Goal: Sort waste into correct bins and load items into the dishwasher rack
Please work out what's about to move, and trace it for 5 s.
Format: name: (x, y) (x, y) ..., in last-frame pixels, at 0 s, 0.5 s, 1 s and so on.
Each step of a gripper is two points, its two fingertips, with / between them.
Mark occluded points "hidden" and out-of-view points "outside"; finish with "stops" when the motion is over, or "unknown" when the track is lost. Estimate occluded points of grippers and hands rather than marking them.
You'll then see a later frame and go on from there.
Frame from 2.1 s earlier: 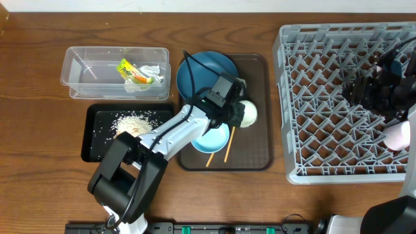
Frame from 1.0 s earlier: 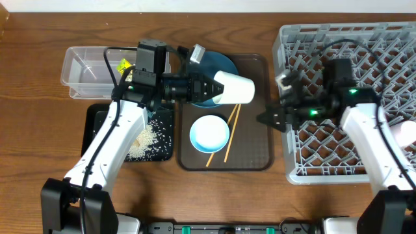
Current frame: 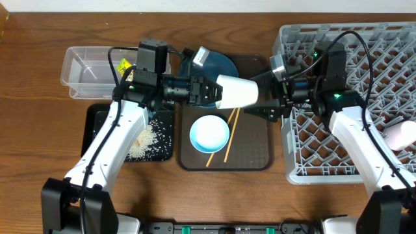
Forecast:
white cup: (237, 92) (236, 92) (242, 90) (306, 68) hidden hidden (413, 102) (412, 94) (414, 94) (408, 96) (407, 96)
robot's left gripper: (229, 93)/(229, 93) (229, 93)/(229, 93) (204, 101)/(211, 99) (161, 98)/(175, 96) (158, 100)/(173, 97) (158, 101)/(172, 99) stops
robot's right gripper: (244, 109)/(240, 85) (242, 102)/(240, 89) (239, 96)/(242, 87) (306, 74)/(319, 72) (412, 81)/outside outside outside outside outside (412, 79)/outside outside

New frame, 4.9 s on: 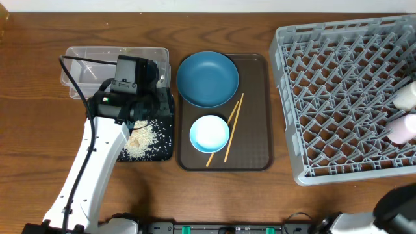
large dark blue bowl: (207, 79) (207, 79) (207, 79) (207, 79) (207, 79) (207, 79) (207, 79) (207, 79) (207, 79) (207, 79) (217, 71)
pink cup: (404, 129) (404, 129) hidden (403, 129) (401, 130) (399, 132) hidden hidden (396, 133) stops
robot's left gripper: (158, 103)/(172, 101) (157, 105)/(172, 103) (157, 105)/(172, 103) (157, 105)/(172, 103) (157, 105)/(172, 103) (157, 105)/(172, 103) (157, 106)/(172, 104) (150, 113)/(168, 110) (139, 117)/(159, 113) stops
robot's right gripper: outside (354, 124)/(354, 124) (315, 136)/(315, 136) (299, 141)/(299, 141) (295, 139)/(295, 139) (292, 138)/(292, 138) (288, 137)/(292, 138) (290, 80)/(303, 79) (241, 71)/(256, 66) (235, 74)/(244, 74) (244, 71)/(244, 71)

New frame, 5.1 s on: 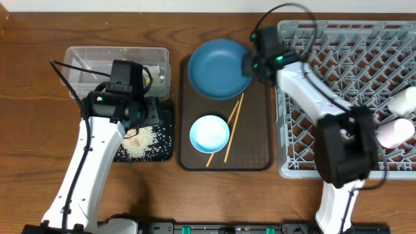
large dark blue bowl: (220, 69) (294, 47) (369, 26) (413, 13) hidden hidden (366, 71) stops
robot's left gripper: (136, 118)/(157, 114) (136, 118)/(157, 114) (136, 117)/(157, 113) (136, 117)/(157, 113) (136, 117)/(157, 113) (136, 117)/(157, 113) (136, 118)/(157, 113) (131, 128)/(151, 122) (114, 132)/(134, 124) stops
robot's right gripper: (253, 60)/(253, 60) outside outside outside outside (407, 36)/(414, 33) (366, 33)/(395, 27) (276, 74)/(291, 68) (232, 119)/(244, 113) (226, 131)/(236, 128) (232, 131)/(232, 131)

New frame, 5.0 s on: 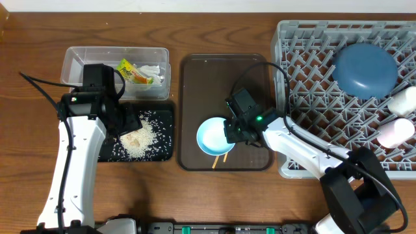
small light blue bowl: (216, 136) (241, 98) (300, 45) (353, 43) (340, 52) (327, 60) (319, 66) (318, 69) stops
robot's right gripper: (232, 131)/(232, 131) (249, 90)/(249, 90) (342, 18)/(342, 18) (363, 29)/(363, 29) (347, 38)/(347, 38) (334, 48)/(334, 48) (308, 68)/(323, 61) (258, 87)/(271, 82) (231, 128)/(240, 126) (234, 140)/(239, 140) (228, 136)/(238, 135)

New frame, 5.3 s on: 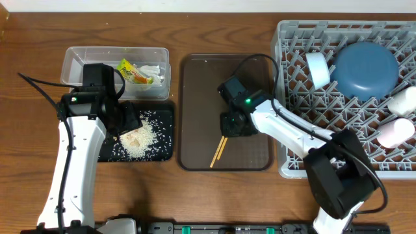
wooden chopstick: (230, 127) (232, 127) (244, 127) (280, 98) (289, 114) (290, 129) (288, 134) stops
wooden chopstick: (224, 134) (211, 129) (209, 127) stops
robot's left gripper: (114, 131)/(134, 122) (114, 131)/(134, 122) (114, 131)/(134, 123) (114, 131)/(134, 122) (114, 131)/(134, 122) (115, 131)/(135, 122) (143, 122)/(144, 121) (182, 125)/(183, 125) (196, 137)/(197, 137) (207, 140)/(208, 140) (197, 136)/(197, 136)
robot's right gripper: (226, 131)/(236, 131) (231, 133)/(236, 133) (247, 132)/(247, 132) (282, 107)/(282, 107) (295, 121)/(295, 121) (289, 125)/(298, 125) (291, 114)/(298, 114) (293, 107)/(300, 107) stops

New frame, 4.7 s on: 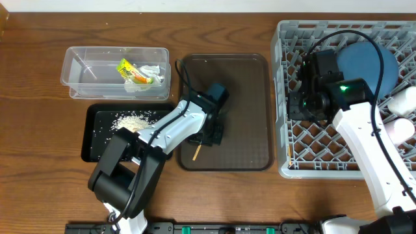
wooden chopstick: (207, 127) (207, 127) (207, 127) (207, 127) (207, 127) (207, 127) (209, 127) (215, 129) (246, 133) stops
robot's left gripper: (208, 141)/(208, 142) (196, 135)/(197, 135) (218, 142)/(219, 142) (198, 130)/(198, 131) (198, 133)/(199, 133) (203, 137)/(203, 137) (198, 132)/(198, 132) (210, 138)/(211, 138) (216, 132)/(218, 133) (145, 116)/(160, 112) (133, 119)/(151, 112)
robot's right gripper: (294, 110)/(301, 110) (294, 109)/(301, 110) (294, 110)/(301, 110) (295, 109)/(301, 110) (296, 111)/(302, 111) (296, 112)/(302, 112) (296, 112)/(302, 112) (300, 110)/(306, 110) (292, 106)/(303, 107) (254, 117)/(263, 117) (246, 136)/(254, 137)

